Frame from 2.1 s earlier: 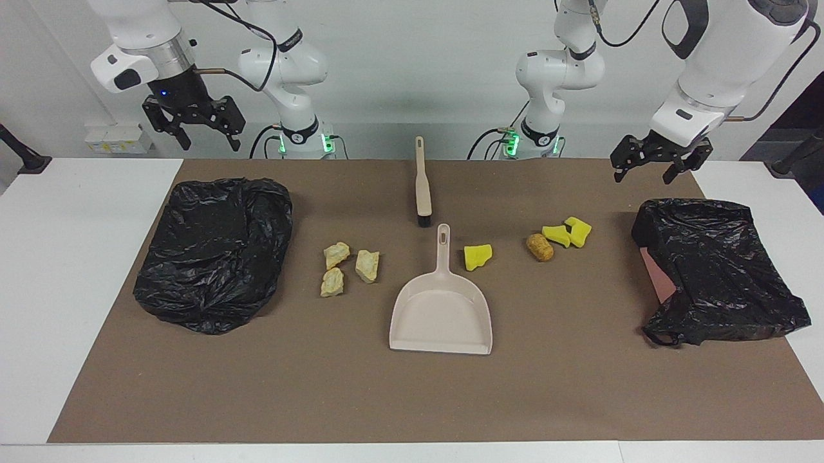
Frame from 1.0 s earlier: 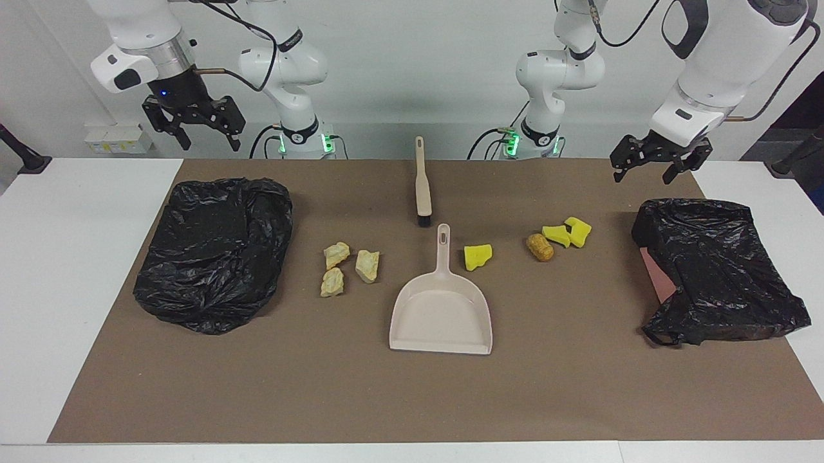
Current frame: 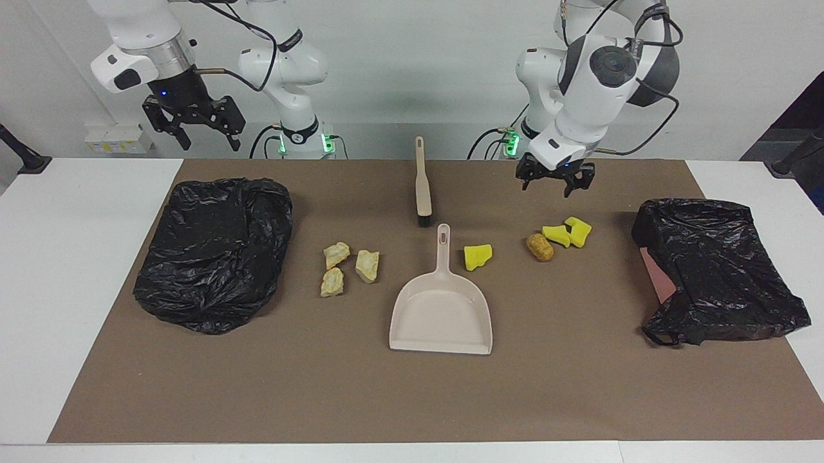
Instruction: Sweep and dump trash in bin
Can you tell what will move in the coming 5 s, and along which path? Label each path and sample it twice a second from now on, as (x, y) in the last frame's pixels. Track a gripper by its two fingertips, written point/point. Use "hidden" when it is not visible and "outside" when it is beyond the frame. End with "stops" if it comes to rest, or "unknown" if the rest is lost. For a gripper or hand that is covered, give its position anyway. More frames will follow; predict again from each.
beige hand brush: (422, 186) (422, 186) (422, 186) (422, 186) (425, 187) (444, 188) (489, 197) (555, 209) (589, 209) (589, 210) (577, 214)
yellow sponge piece: (578, 232) (578, 232) (578, 232) (578, 232) (578, 232) (578, 232) (578, 232) (578, 232) (578, 232) (573, 236) (564, 241)
robot's left gripper: (526, 188)/(564, 194) (467, 186)/(501, 192) (429, 175)/(459, 179) (409, 160)/(438, 164) (412, 167)/(428, 169) (436, 166)/(444, 165) (474, 174)/(483, 172) (532, 192)/(540, 188) (576, 189)/(583, 184) (565, 190)/(573, 187) (558, 195)/(566, 193)
robot's right gripper: (189, 147)/(235, 148) (189, 147)/(235, 148) (189, 147)/(235, 148) (189, 147)/(235, 148) (189, 147)/(235, 148) (189, 147)/(235, 148) (189, 147)/(235, 148) (190, 144)/(236, 145) (254, 171)/(301, 169) (384, 227)/(423, 226) (424, 247)/(460, 246)

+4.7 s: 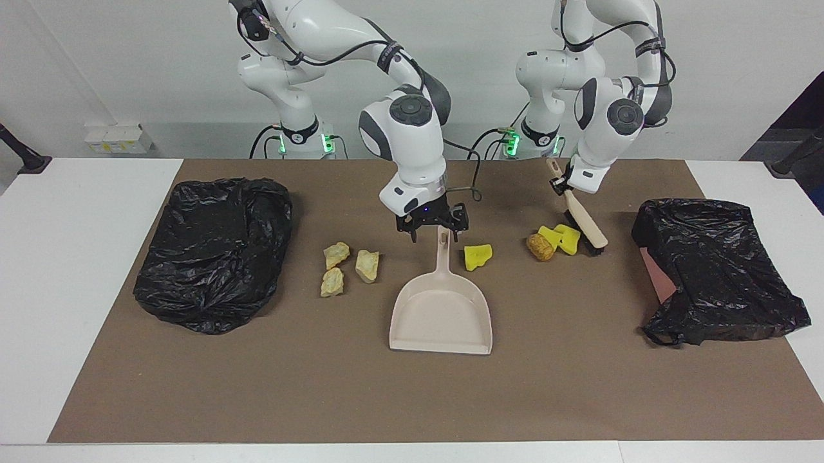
beige hand brush: (579, 212) (576, 216) (572, 217) (567, 218) (560, 219) (544, 224) (528, 227) (484, 216) (451, 205) (496, 229) (503, 248)
beige dustpan: (440, 306) (440, 306) (441, 305) (437, 307) (423, 294) (421, 249) (420, 240) (423, 240) (426, 240) stops
yellow sponge piece: (478, 256) (478, 256) (478, 256) (478, 256) (478, 256) (477, 256) (468, 258) (445, 256) (428, 255) stops
yellow sponge piece: (550, 238) (545, 239) (541, 239) (537, 240) (530, 242) (515, 246) (503, 248) (459, 237) (423, 229) stops
yellow sponge piece: (568, 239) (560, 242) (557, 242) (553, 242) (545, 243) (530, 248) (517, 251) (472, 236) (436, 224) stops
brown bread roll: (539, 247) (534, 248) (531, 249) (527, 250) (521, 252) (507, 256) (496, 260) (487, 265) (480, 269) stops
robot's left gripper: (560, 194)/(567, 191) (557, 196)/(565, 194) (556, 195)/(564, 194) (554, 195)/(563, 194) (546, 197)/(554, 196) (530, 202)/(538, 202) (515, 205)/(523, 205) (476, 196)/(484, 196) (438, 180)/(447, 182) (487, 201)/(496, 201) (502, 231)/(510, 232)
robot's right gripper: (415, 240)/(453, 240) (422, 250)/(458, 250) (423, 251)/(453, 251) (429, 255)/(441, 255) (378, 237)/(390, 231) (363, 231)/(367, 221) (367, 232)/(369, 221) (373, 233)/(374, 223) (373, 232)/(375, 222) (373, 232)/(375, 222) (379, 228)/(383, 219)

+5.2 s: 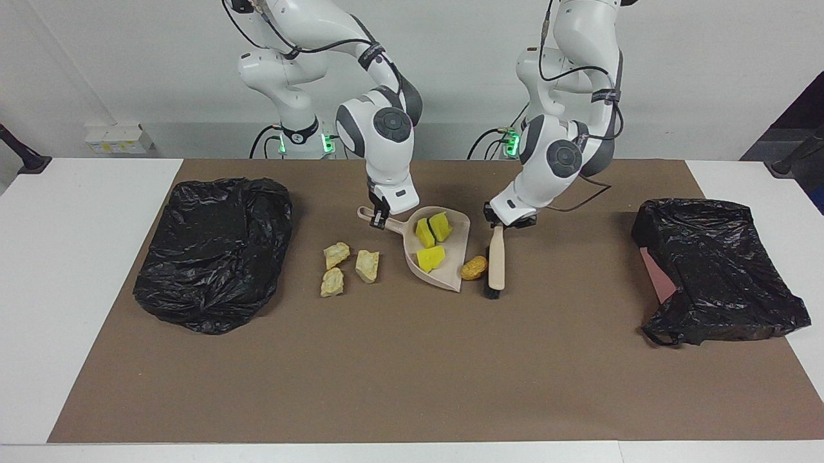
beige hand brush: (496, 251) (478, 241) (518, 247) (549, 238) (551, 237) (522, 226) (479, 210) (454, 198) stops
beige dustpan: (430, 246) (430, 246) (429, 248) (367, 236) (262, 220) (182, 202) (151, 196) (146, 194) (131, 194) (145, 179) (180, 167)
yellow sponge piece: (430, 258) (419, 256) (418, 257) (348, 243) (241, 228) (166, 211) (147, 207) (165, 215) (164, 219) (186, 228) (179, 231)
yellow sponge piece: (426, 232) (423, 230) (421, 230) (363, 216) (265, 198) (190, 183) (169, 182) (181, 195) (197, 214) stops
yellow sponge piece: (440, 226) (440, 227) (439, 228) (383, 216) (285, 198) (212, 183) (192, 180) (199, 188) (214, 205) stops
brown bread roll: (474, 268) (438, 265) (439, 267) (370, 257) (265, 239) (193, 221) (176, 218) (201, 227) (221, 226) stops
robot's left gripper: (492, 226)/(500, 228) (467, 214)/(476, 217) (508, 221)/(517, 222) (531, 212)/(540, 211) (532, 211)/(540, 210) (507, 208)/(516, 206) (464, 189)/(472, 188) (442, 179)/(450, 178) (439, 183)/(460, 181) (468, 206)/(498, 201) (514, 206)/(548, 205)
robot's right gripper: (380, 228)/(383, 219) (379, 228)/(383, 218) (377, 228)/(380, 219) (311, 203)/(319, 194) (192, 182)/(202, 172) (92, 157)/(103, 148) (80, 161)/(88, 151) (75, 165)/(81, 153) (64, 162)/(68, 150) (93, 142)/(98, 130) (120, 114)/(130, 105)

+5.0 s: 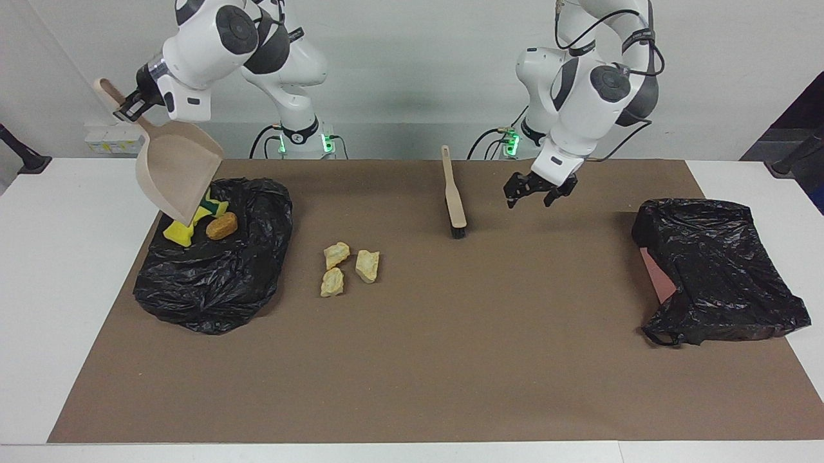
beige dustpan: (174, 165) (254, 196) (334, 235) (421, 274) (469, 301) (477, 311) (472, 313) (472, 313) (472, 313) (473, 313) (486, 312)
robot's left gripper: (510, 206)/(543, 204) (555, 209)/(594, 210) (588, 210)/(631, 210) (601, 218)/(646, 219) (603, 219)/(648, 219) (602, 219)/(647, 219) (599, 219)/(643, 220) (556, 247)/(599, 247) (485, 264)/(523, 261) (455, 261)/(486, 258) (468, 260)/(480, 260)
robot's right gripper: (117, 116)/(126, 106) (211, 134)/(224, 130) (316, 171)/(330, 170) (414, 216)/(427, 216) (460, 242)/(472, 241) (461, 257)/(473, 256) (446, 244)/(474, 243) (435, 186)/(471, 182) (430, 166)/(460, 161) (434, 174)/(463, 167) (435, 175)/(461, 169)

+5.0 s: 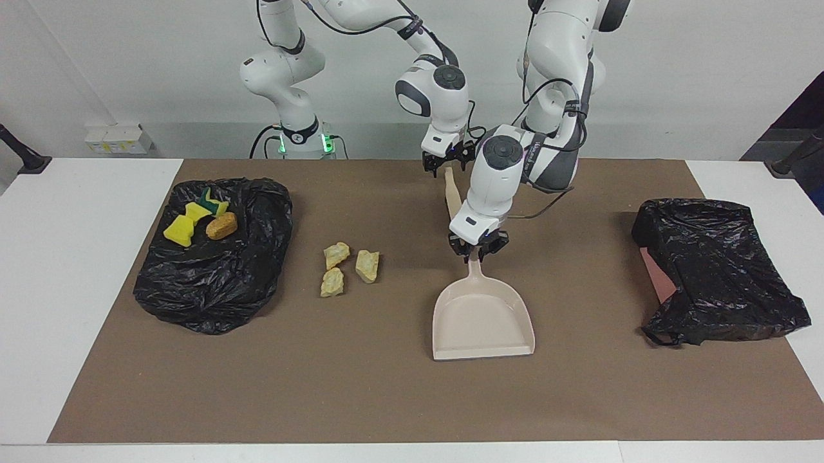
beige hand brush: (453, 197) (457, 194) (452, 200) (398, 222) (323, 253) (317, 258) (365, 246) (407, 230) (409, 214) (420, 195) (425, 191)
beige dustpan: (483, 313) (527, 311) (557, 300) (561, 288) (512, 266) (475, 254) (453, 247) (450, 247) (473, 256) (512, 254) (567, 242)
pale pastry piece: (336, 253) (336, 253) (336, 253) (336, 253) (336, 253) (336, 253) (380, 243) (420, 230) (451, 235) (486, 232) (537, 217)
pale pastry piece: (367, 265) (367, 265) (367, 265) (367, 265) (367, 265) (367, 265) (403, 252) (441, 240) (474, 245) (512, 241) (566, 229)
pale pastry piece: (332, 282) (332, 282) (332, 282) (332, 282) (332, 282) (336, 282) (386, 269) (429, 257) (462, 261) (500, 259) (555, 248)
robot's left gripper: (467, 261)/(479, 260) (517, 251)/(531, 252) (573, 238)/(586, 243) (599, 237)/(610, 246) (566, 241)/(571, 252) (524, 239)/(526, 249) (498, 224)/(502, 234) (495, 227)/(498, 236) (519, 240)/(523, 250) (561, 241)/(566, 251) (623, 226)/(629, 238)
robot's right gripper: (435, 175)/(462, 169) (443, 175)/(452, 173) (439, 177)/(447, 175) (392, 193)/(401, 193) (314, 222)/(324, 222) (306, 226)/(316, 226) (351, 225)/(360, 224) (400, 205)/(409, 202) (393, 185)/(402, 183) (417, 163)/(426, 162) (416, 165)/(424, 165)

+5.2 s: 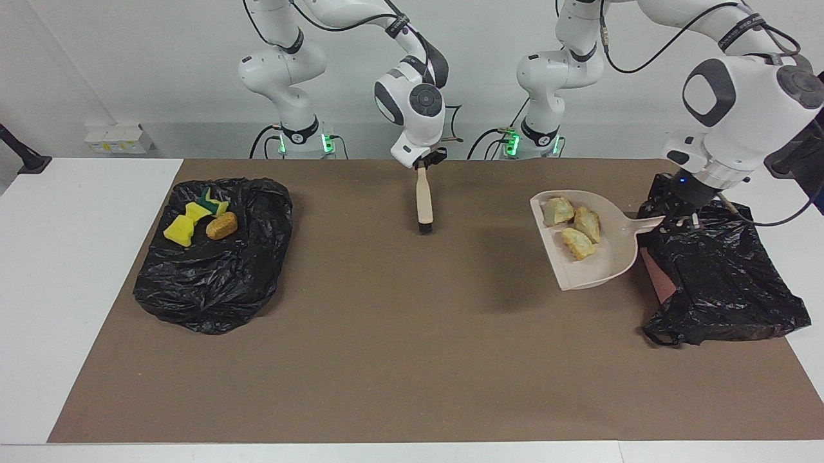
beige dustpan: (590, 237) (677, 233) (748, 240) (774, 244) (782, 224) (764, 217) (709, 230) (637, 246) (564, 243) (507, 263) (457, 289)
pale pastry piece: (558, 211) (641, 207) (703, 218) (698, 234) (677, 240) (672, 240) hidden hidden (672, 240) stops
pale pastry piece: (587, 224) (673, 218) (738, 223) (723, 239) (718, 251) stops
pale pastry piece: (578, 243) (668, 240) (729, 254) (721, 277) (709, 286) stops
robot's left gripper: (648, 221)/(655, 233) (736, 212)/(745, 223) outside outside outside outside (756, 175)/(770, 184) (664, 186)/(679, 192) (575, 180)/(590, 184) (505, 205)/(519, 207) (448, 237)/(460, 238)
robot's right gripper: (416, 167)/(425, 167) (418, 169)/(426, 169) (412, 174)/(440, 172) (362, 210)/(398, 211) (240, 235)/(281, 241) (161, 177)/(209, 182) (154, 135)/(204, 139) (176, 144)/(224, 145) stops

